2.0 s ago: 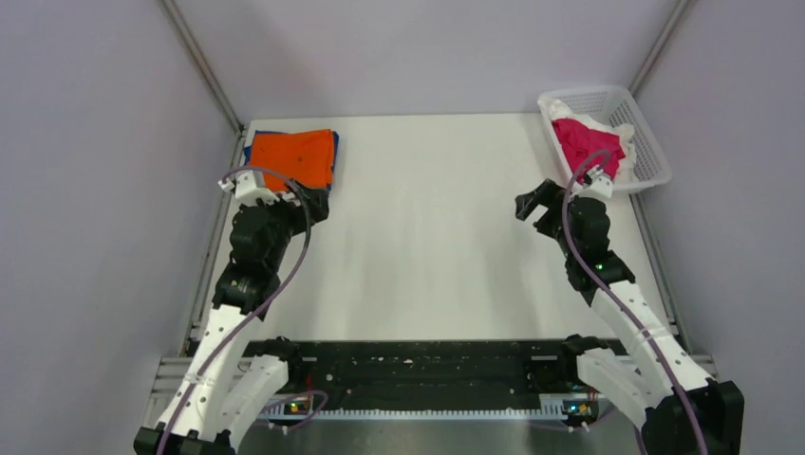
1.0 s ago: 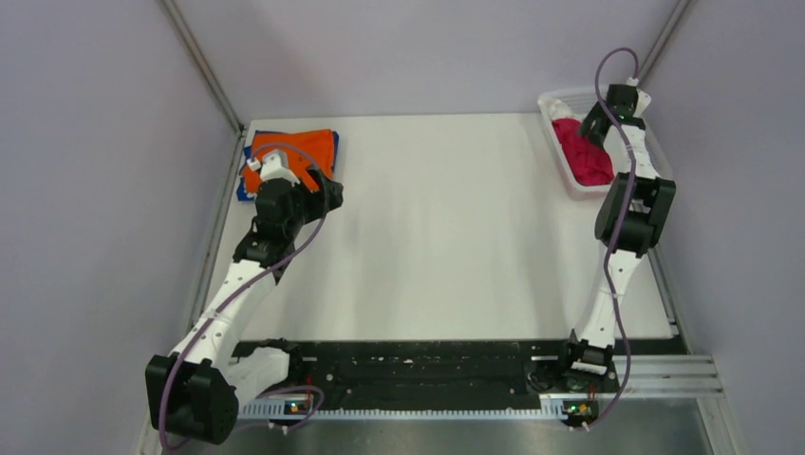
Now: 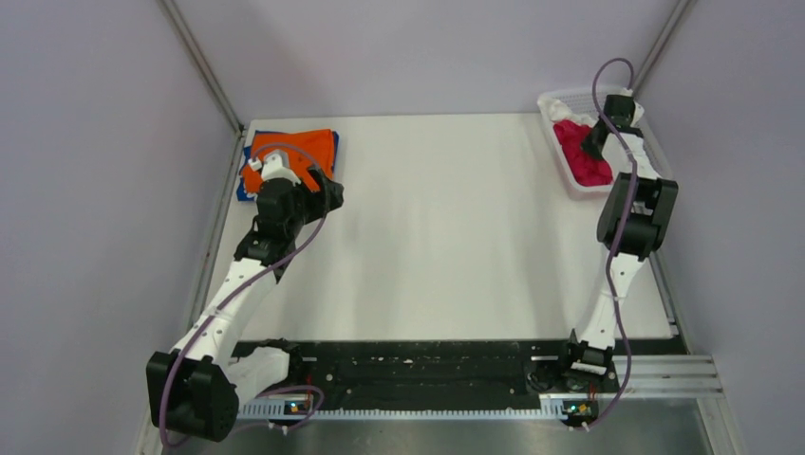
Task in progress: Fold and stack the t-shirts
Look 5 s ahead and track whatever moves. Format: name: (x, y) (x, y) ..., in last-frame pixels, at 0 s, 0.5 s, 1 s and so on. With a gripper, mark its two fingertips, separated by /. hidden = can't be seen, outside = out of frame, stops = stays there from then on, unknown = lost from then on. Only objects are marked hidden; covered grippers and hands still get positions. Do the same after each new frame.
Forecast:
crimson t-shirt: (589, 151) (607, 120) (544, 75) (411, 130) (424, 238) (424, 238) (424, 238) (425, 237) (424, 232) (417, 201) (438, 180)
robot's left gripper: (310, 200)/(340, 186) (309, 198)/(338, 184) (305, 200)/(335, 186) (300, 207)/(329, 192) (307, 231)/(335, 214) (323, 270)/(351, 252) (337, 275)/(361, 260) (361, 261)/(361, 261) (349, 254)/(349, 254) (310, 174)/(310, 174) (246, 151)/(246, 151)
robot's right gripper: (585, 152)/(586, 153) (620, 85)/(621, 86) (551, 51)/(552, 51) (452, 78)/(454, 78) (507, 205)/(543, 214) (464, 219)/(498, 218) (423, 239)/(449, 228) (435, 231)/(453, 225) (462, 219)/(463, 219) (499, 144)/(499, 144) (579, 92)/(579, 92)

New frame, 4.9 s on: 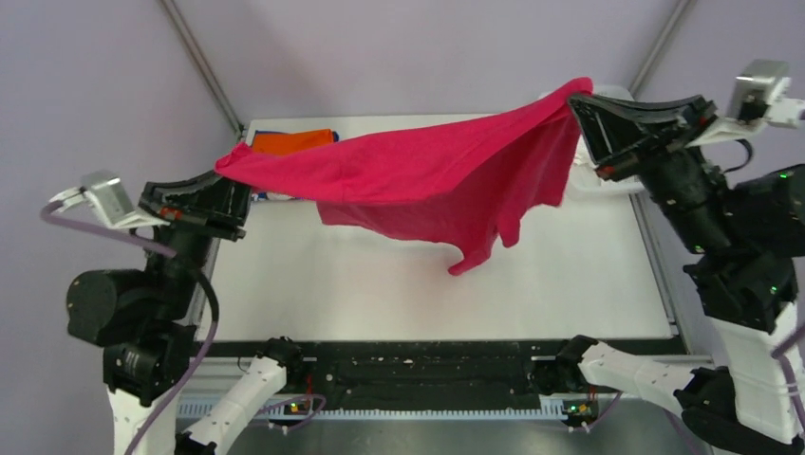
crimson t-shirt: (440, 173) (419, 226) (414, 246) (418, 265) (418, 265) (419, 262) (418, 246) (426, 247) (430, 248) (434, 254) (432, 259)
robot's left gripper: (254, 151)/(254, 151) (239, 122)/(239, 122) (328, 122)/(330, 122) (333, 154)/(363, 143) (357, 232)/(387, 220) (366, 217)/(394, 203) (402, 176)/(429, 164) (376, 211)/(406, 199) (370, 235)/(398, 221) (375, 210)/(403, 197) (354, 247)/(384, 235)
robot's right gripper: (569, 90)/(569, 90) (597, 79)/(597, 79) (505, 123)/(505, 123) (471, 159)/(503, 160) (468, 189)/(499, 194) (475, 218)/(504, 229) (436, 289)/(468, 287) (444, 228)/(476, 231) (436, 227)/(467, 230) (468, 254)/(501, 259) (459, 221)/(487, 217)

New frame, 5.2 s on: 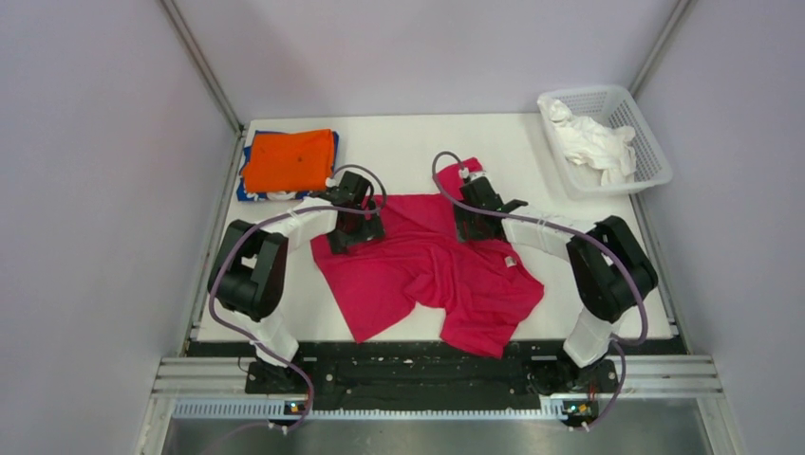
crimson t-shirt: (430, 260) (430, 260) (431, 259) (436, 254) (439, 251) (442, 241) (448, 223) (449, 218) stops
robot's left gripper: (348, 251)/(379, 240) (345, 251)/(376, 240) (340, 249)/(372, 239) (339, 248)/(370, 238) (343, 241)/(374, 230) (355, 228)/(385, 217) (360, 184)/(387, 172) (365, 174)/(392, 161) (319, 257)/(350, 240) (311, 277)/(330, 258) (321, 276)/(332, 262)
robot's right gripper: (463, 235)/(486, 231) (473, 225)/(481, 224) (489, 219)/(489, 219) (531, 190)/(538, 190) (490, 198)/(523, 198) (482, 224)/(513, 228) (489, 185)/(518, 192) (498, 174)/(531, 181) (517, 203)/(548, 218) (515, 210)/(546, 226) (517, 210)/(548, 227)

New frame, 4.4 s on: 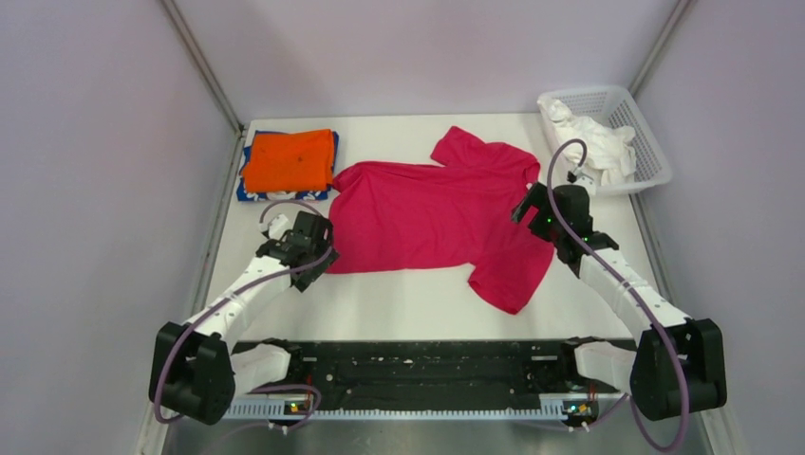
crimson t-shirt: (449, 215) (449, 215) (449, 215) (449, 215) (449, 215) (449, 215) (450, 202) (454, 179) (453, 191) (446, 231) (435, 253)
robot's left gripper: (310, 279)/(330, 259) (320, 278)/(332, 263) (331, 265)/(331, 265) (328, 263)/(328, 263) (327, 264)/(327, 264) (327, 265)/(327, 265) (328, 247)/(328, 247) (289, 148)/(289, 148) (208, 137)/(208, 137) (237, 124)/(237, 124) (319, 171)/(319, 171)
robot's right gripper: (515, 210)/(545, 226) (517, 210)/(548, 227) (520, 213)/(551, 229) (502, 245)/(536, 255) (516, 302)/(533, 307) (511, 306)/(519, 309) (512, 256)/(513, 256) (586, 127)/(586, 127) (699, 85)/(699, 85) (691, 63)/(691, 63) (546, 135)/(546, 135)

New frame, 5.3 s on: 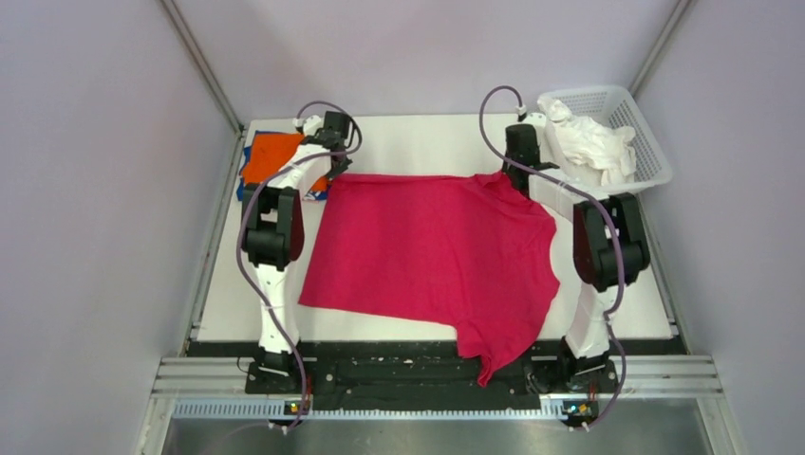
crimson t-shirt: (438, 259) (437, 254) (436, 250) (436, 250) (436, 250) (436, 250) (436, 250) (436, 247) (447, 224) stops
robot's left gripper: (334, 172)/(334, 172) (335, 161)/(339, 157) (341, 160)/(365, 141) (368, 193)/(395, 178) (366, 213)/(394, 199) (366, 213)/(393, 199) (365, 214)/(393, 200) (365, 212)/(392, 197) (368, 201)/(394, 185) (351, 216)/(379, 199) (316, 292)/(337, 272)
robot's right gripper: (516, 161)/(516, 161) (518, 142)/(521, 143) (498, 150)/(527, 159) (472, 162)/(500, 171) (464, 152)/(489, 162) (466, 117)/(492, 126) (488, 173)/(518, 182) (489, 179)/(519, 186) (488, 151)/(516, 158) (497, 162)/(529, 166) (516, 200)/(549, 211)

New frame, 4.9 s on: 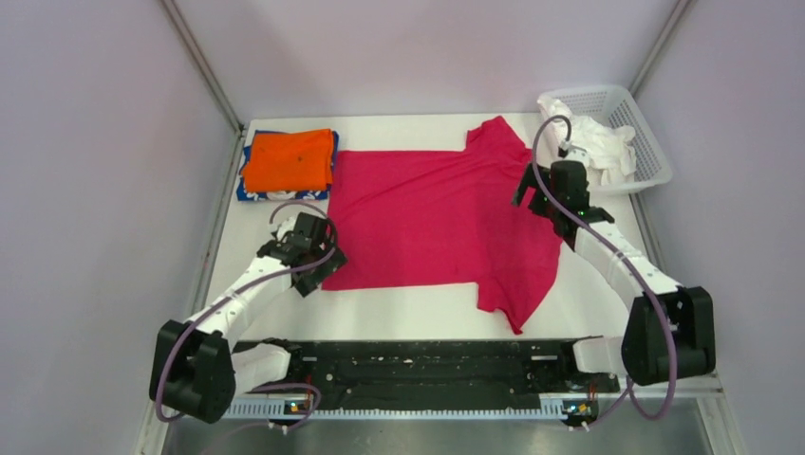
crimson t-shirt: (448, 221) (448, 221) (448, 221) (448, 221) (448, 221) (448, 227) (448, 241) (447, 237) (447, 223) (445, 218) (444, 216)
robot's left gripper: (317, 286)/(341, 265) (318, 296)/(327, 282) (328, 284)/(328, 283) (319, 281)/(319, 281) (319, 282)/(319, 282) (319, 286)/(319, 286) (313, 301)/(313, 301) (325, 287)/(325, 287) (322, 248)/(322, 248) (327, 224)/(327, 224) (329, 221)/(330, 221)
robot's right gripper: (515, 193)/(549, 203) (518, 198)/(551, 210) (518, 200)/(551, 213) (490, 242)/(526, 248) (504, 307)/(522, 308) (504, 317)/(506, 317) (516, 342)/(516, 342) (512, 307)/(512, 307) (517, 254)/(517, 254) (520, 231)/(520, 231) (502, 205)/(506, 201)

